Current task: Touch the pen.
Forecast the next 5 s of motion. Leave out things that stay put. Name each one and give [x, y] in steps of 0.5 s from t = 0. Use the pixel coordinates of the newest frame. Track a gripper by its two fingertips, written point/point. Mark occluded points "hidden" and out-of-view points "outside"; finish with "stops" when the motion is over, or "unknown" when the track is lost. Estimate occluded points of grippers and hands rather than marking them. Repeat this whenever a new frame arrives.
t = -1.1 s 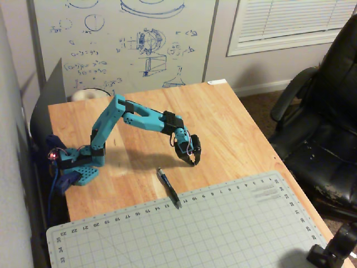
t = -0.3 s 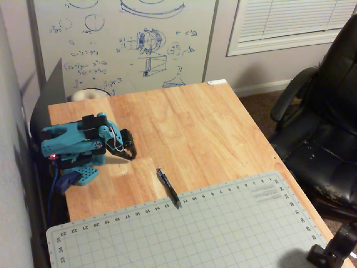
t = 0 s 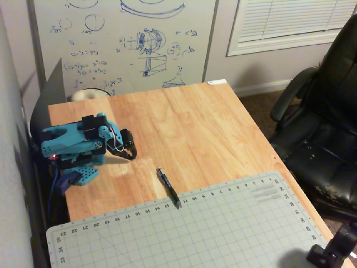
gripper: [132, 160]/[134, 159] [136, 157]/[138, 156] [145, 159]/[147, 157] [156, 156]/[159, 155] [167, 170]/[170, 169] [171, 179]/[174, 178] [169, 181]/[172, 181] [165, 184]/[168, 183] [165, 184]/[168, 184] [168, 184]/[172, 183] [171, 184]/[174, 183]

